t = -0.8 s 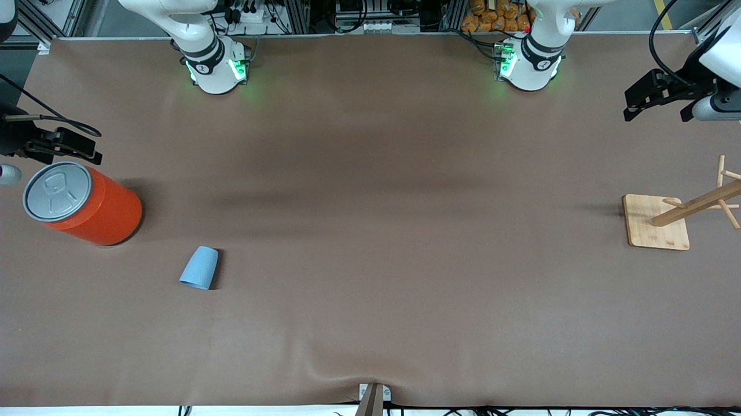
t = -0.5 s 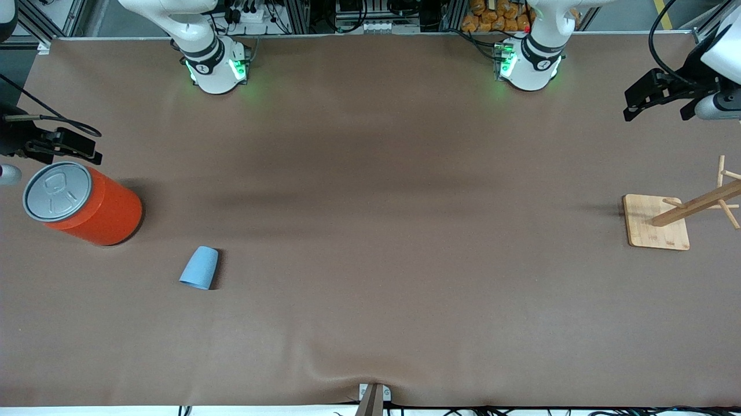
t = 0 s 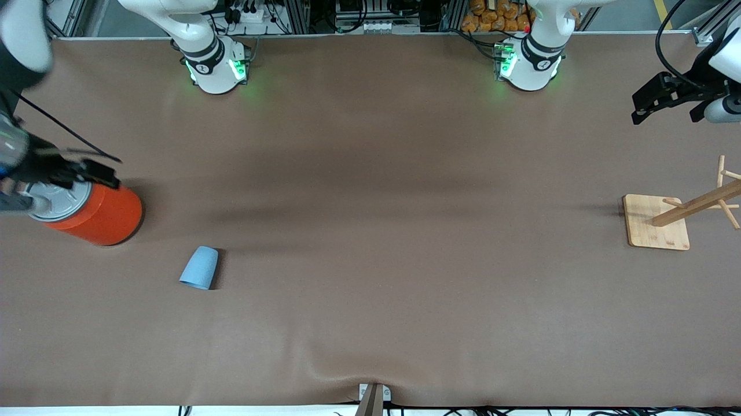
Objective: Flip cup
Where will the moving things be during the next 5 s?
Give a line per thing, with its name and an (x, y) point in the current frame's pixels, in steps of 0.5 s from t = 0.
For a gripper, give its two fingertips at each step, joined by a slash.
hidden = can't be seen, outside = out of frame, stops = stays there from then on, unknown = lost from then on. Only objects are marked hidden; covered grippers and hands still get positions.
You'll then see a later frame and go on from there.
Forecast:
light blue cup: (200, 268) (200, 268) (200, 268) (223, 261) (285, 243) (347, 224) (375, 216) (378, 217) stops
robot's left gripper: (635, 121)/(689, 119) (633, 126)/(684, 123) (631, 127)/(681, 125) (630, 129)/(680, 127) (629, 133)/(680, 131) (629, 137)/(679, 136) (630, 132)/(682, 131) (627, 131)/(679, 130) (620, 133)/(671, 132) (600, 135)/(650, 135) (476, 181)/(514, 188)
robot's right gripper: (75, 186)/(117, 186) (140, 246)/(175, 245) (174, 269)/(205, 269) (188, 280)/(215, 278) (233, 281)/(257, 266) (334, 253)/(344, 228) (393, 219)/(394, 196) (396, 231)/(397, 204) (374, 217)/(382, 186) (221, 245)/(249, 216) (101, 227)/(142, 213)

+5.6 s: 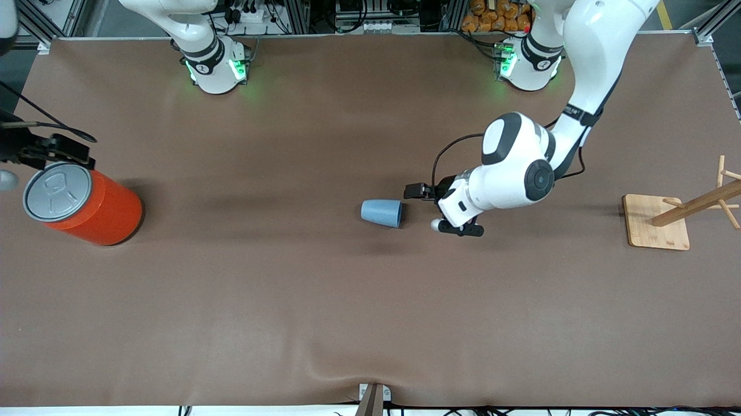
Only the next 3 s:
light blue cup: (382, 213) (383, 216) (384, 220) (388, 224) (492, 243) (552, 255) (557, 256)
robot's left gripper: (403, 195)/(431, 200) (390, 209)/(410, 212) (384, 208)/(395, 209) (385, 223)/(387, 223) (503, 245)/(505, 245) (553, 252)/(555, 253) (546, 252)/(556, 252)
robot's right gripper: (46, 164)/(91, 164) (46, 139)/(90, 144) (32, 139)/(76, 144) (29, 141)/(73, 146) (33, 150)/(77, 155) stops

